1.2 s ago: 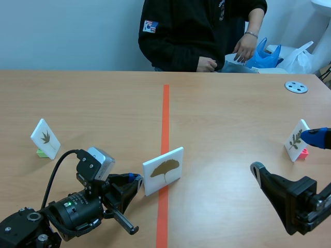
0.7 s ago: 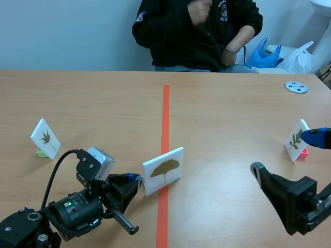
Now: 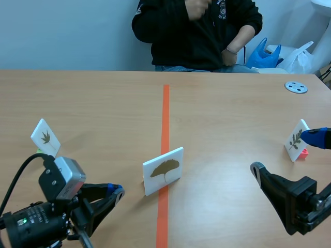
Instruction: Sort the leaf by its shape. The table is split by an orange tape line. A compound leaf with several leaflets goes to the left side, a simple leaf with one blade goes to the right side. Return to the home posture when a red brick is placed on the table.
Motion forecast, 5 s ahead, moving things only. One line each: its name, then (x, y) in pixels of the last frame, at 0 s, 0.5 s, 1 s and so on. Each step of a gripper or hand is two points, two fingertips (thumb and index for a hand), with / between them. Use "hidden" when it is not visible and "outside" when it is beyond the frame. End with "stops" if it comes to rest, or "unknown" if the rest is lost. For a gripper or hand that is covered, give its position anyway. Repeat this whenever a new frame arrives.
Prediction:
white card with ginkgo leaf: (163, 171) (163, 171) (163, 171) (163, 171) (163, 171) (163, 171) (163, 171) (161, 168) (160, 157) (112, 150) (56, 149)
hand on the left: (208, 0)/(210, 2) (202, 62)/(202, 67) (203, 64)/(203, 68) (203, 63)/(202, 68) (203, 63)/(200, 68) stops
robot's left gripper: (118, 190)/(118, 190) (61, 188)/(61, 188) outside outside/(27, 185) (74, 148)/(111, 177) (111, 161)/(144, 187) (138, 157)/(172, 179) (149, 162)/(159, 169) (157, 158)/(157, 159) (136, 143)/(137, 143) (46, 145)/(46, 145)

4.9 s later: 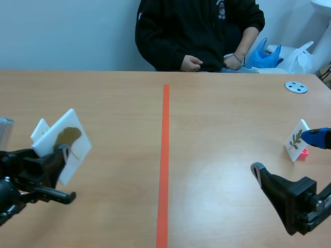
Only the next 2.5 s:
white card with ginkgo leaf: (64, 147) (39, 157) (41, 166) (42, 171) stops
robot's left gripper: (61, 147)/(61, 147) (38, 162)/(39, 162) (37, 169)/(40, 168) (11, 159)/(55, 154) (33, 116)/(78, 133) (89, 151)/(131, 179)

